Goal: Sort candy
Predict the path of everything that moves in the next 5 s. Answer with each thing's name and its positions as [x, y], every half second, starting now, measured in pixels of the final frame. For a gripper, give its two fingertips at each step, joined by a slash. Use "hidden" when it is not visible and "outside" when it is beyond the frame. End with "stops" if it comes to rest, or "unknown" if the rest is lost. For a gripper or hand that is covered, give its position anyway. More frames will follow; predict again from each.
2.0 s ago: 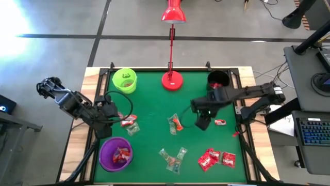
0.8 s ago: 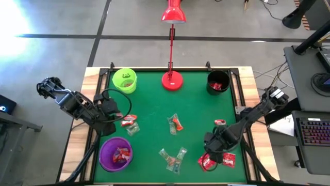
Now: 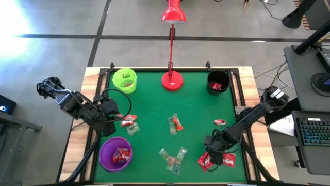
red candy packet: [213, 154] [213, 154] [210, 145] [207, 135] [205, 127] [203, 124] [203, 123] [202, 123] hidden [201, 114] [210, 94]
robot's left gripper: [120, 114]/[121, 118] [120, 114]/[121, 118] [119, 114]/[120, 117] [116, 111]/[117, 114] [117, 92]/[119, 95] [109, 72]/[112, 74] [107, 71]/[110, 73] [108, 74]/[111, 76] [107, 73]/[110, 76] [107, 75]/[110, 78] [105, 67]/[108, 69]
robot's right gripper: [215, 156]/[216, 151] [215, 154]/[215, 152] [215, 153]/[215, 153] [216, 145]/[216, 145] [206, 123]/[206, 123] [205, 113]/[205, 113] [204, 121]/[206, 119] [203, 124]/[208, 121] [203, 125]/[206, 123] [202, 120]/[203, 120] [205, 94]/[205, 94]

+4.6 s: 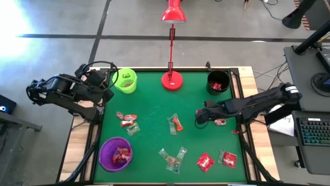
red candy packet: [201, 114] [212, 89] [220, 73] [219, 74] [217, 78] [216, 80] [216, 82] stops
robot's left gripper: [107, 75]/[110, 77] [104, 64]/[107, 66] [93, 53]/[97, 54] [89, 50]/[93, 51] [90, 51]/[95, 51] [98, 55]/[102, 57] [106, 62]/[110, 64] [122, 90]/[124, 94] [128, 108]/[129, 112] [129, 113]/[129, 117] [132, 115]/[133, 118]
robot's right gripper: [202, 116]/[202, 116] [209, 89]/[209, 89] [221, 75]/[221, 75] [224, 72]/[225, 72] [220, 76]/[221, 75] [218, 74]/[222, 74] [217, 72]/[222, 72] [217, 71]/[222, 71] [212, 73]/[216, 72] [209, 75]/[214, 74] [209, 75]/[213, 74]

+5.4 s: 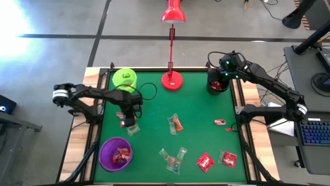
orange wrapped candy: [130, 118] [130, 118] [128, 120] [120, 137] [113, 148] [117, 149] [121, 150] stops
robot's left gripper: [132, 116]/[132, 120] [133, 117]/[134, 117] [129, 122]/[129, 123] [120, 140]/[119, 140] [112, 149]/[112, 151] [123, 141]/[122, 146] [130, 131]/[131, 134] [130, 128]/[131, 132] stops
robot's right gripper: [209, 75]/[213, 74] [209, 75]/[213, 74] [208, 77]/[212, 76] [208, 77]/[212, 76] [208, 79]/[212, 78] [201, 92]/[205, 90] [194, 111]/[195, 107] [189, 132]/[189, 127] [183, 146]/[181, 141] [181, 155]/[177, 150] [181, 155]/[178, 151]

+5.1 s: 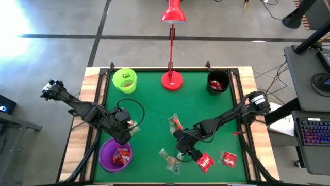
clear wrapped candy: [182, 153] [182, 154] [181, 154] [172, 141] [161, 125] [155, 119] [155, 119] [154, 119] [154, 119] [149, 115] [136, 100]
robot's left gripper: [130, 126]/[132, 130] [129, 126]/[131, 129] [129, 125]/[130, 129] [128, 125]/[130, 128] [140, 119]/[142, 123] [152, 121]/[154, 125] [154, 117]/[156, 121] [155, 118]/[155, 119] [154, 118]/[154, 118] [147, 115]/[147, 115] [133, 98]/[133, 98]
robot's right gripper: [182, 156]/[178, 151] [183, 158]/[179, 154] [181, 156]/[181, 155] [174, 143]/[174, 143] [159, 123]/[159, 123] [157, 119]/[157, 119] [157, 120]/[157, 120] [157, 121]/[157, 120] [156, 122]/[157, 119] [158, 122]/[158, 117] [158, 121]/[159, 116]

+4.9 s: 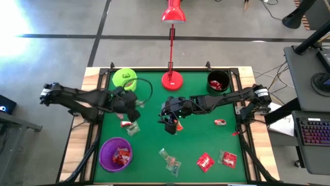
clear wrapped candy: [138, 103] [130, 88] [127, 81] [127, 83] hidden hidden [127, 84] stops
red and white candy bar: [127, 123] [127, 123] [127, 123] [127, 123] [127, 123] [127, 123] [127, 123] hidden hidden hidden [130, 115]
robot's left gripper: [136, 102]/[136, 102] [121, 83]/[121, 83] [116, 76]/[117, 76] [117, 72]/[119, 75] [125, 89]/[127, 92] [125, 108]/[126, 112] [126, 119]/[127, 123] [128, 121]/[128, 125] [127, 121]/[127, 122] [128, 121]/[128, 121] [131, 117]/[131, 117]
robot's right gripper: [158, 121]/[159, 116] [158, 120]/[159, 115] [158, 114]/[159, 109] [158, 113]/[159, 108] [158, 111]/[160, 107] stops

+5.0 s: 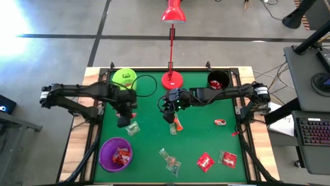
red and white candy bar: [130, 115] [124, 129] [117, 142] [119, 147] [121, 148] stops
robot's left gripper: [131, 117]/[131, 117] [122, 135]/[122, 135] [115, 147]/[115, 148] [116, 148]/[116, 151] [124, 136]/[125, 140] [124, 120]/[125, 124] [125, 117]/[126, 121] stops
robot's right gripper: [160, 111]/[162, 106] [160, 111]/[162, 106] [160, 111]/[162, 106] [161, 111]/[163, 107] [173, 114]/[175, 110] [179, 116]/[182, 112] [178, 120]/[181, 117] [174, 128]/[177, 125] [165, 131]/[166, 125] [169, 144]/[166, 137] [173, 159]/[168, 153]

